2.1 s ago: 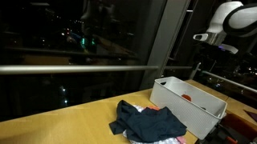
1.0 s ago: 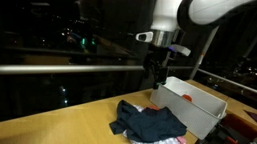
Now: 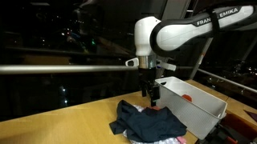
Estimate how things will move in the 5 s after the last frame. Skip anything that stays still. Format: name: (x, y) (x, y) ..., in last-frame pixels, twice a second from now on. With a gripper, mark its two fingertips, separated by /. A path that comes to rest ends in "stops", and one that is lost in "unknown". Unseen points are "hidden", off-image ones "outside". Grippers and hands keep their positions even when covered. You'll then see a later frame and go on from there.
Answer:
dark navy garment: (149, 122) (148, 123) (147, 124) (144, 122) (141, 117) (146, 104) (161, 82) (184, 61) (219, 33) (224, 28) (206, 48)
white and lilac patterned garment: (151, 130) (151, 131) (150, 132) (147, 131) (145, 131) (148, 123) (156, 108) (172, 92) (208, 70) (215, 63) (199, 74)
pink garment: (161, 125) (161, 125) (160, 125) (158, 124) (155, 122) (152, 117) (152, 107) (152, 105) (158, 104) (161, 103) (161, 103)
gripper: (145, 96)/(153, 105) (141, 109)/(150, 118) (139, 121)/(148, 132) (138, 124)/(144, 132) (135, 120)/(137, 123) (143, 102)/(143, 102) (163, 80)/(163, 80) (187, 60)/(187, 60) (225, 33)/(225, 33) (230, 27)/(230, 27) (203, 48)/(203, 48)

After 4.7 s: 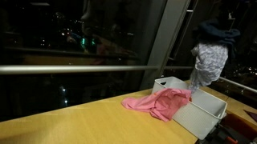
dark navy garment: (217, 34) (196, 60) (193, 84) (193, 98) (194, 98) stops
white and lilac patterned garment: (208, 65) (191, 81) hidden hidden hidden hidden hidden hidden hidden hidden hidden
pink garment: (161, 103) (161, 104) (161, 104) (161, 104) (161, 104) (161, 104) (161, 104) (161, 104) (156, 107) stops
gripper: (217, 36)/(217, 36) (196, 60)/(196, 60) (198, 74)/(199, 75) (192, 67)/(198, 69) (168, 66)/(178, 70) (152, 81)/(161, 88) (151, 92)/(160, 99) (156, 96)/(165, 103) (162, 99)/(168, 105) (160, 98)/(162, 100) (158, 86)/(159, 86)

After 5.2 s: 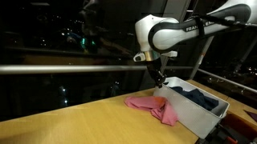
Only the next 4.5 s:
pink garment: (155, 108) (155, 108) (156, 109) (157, 111) (155, 109) (162, 102) (184, 92) (216, 80) (216, 79) (199, 99)
gripper: (159, 85)/(161, 87) (157, 98)/(165, 103) (162, 108)/(173, 112) (170, 113)/(178, 116) (168, 108)/(169, 108) (168, 80)/(168, 81) (196, 68)/(196, 69) (233, 51)/(233, 52) (232, 50)/(232, 50) (222, 57)/(222, 60)

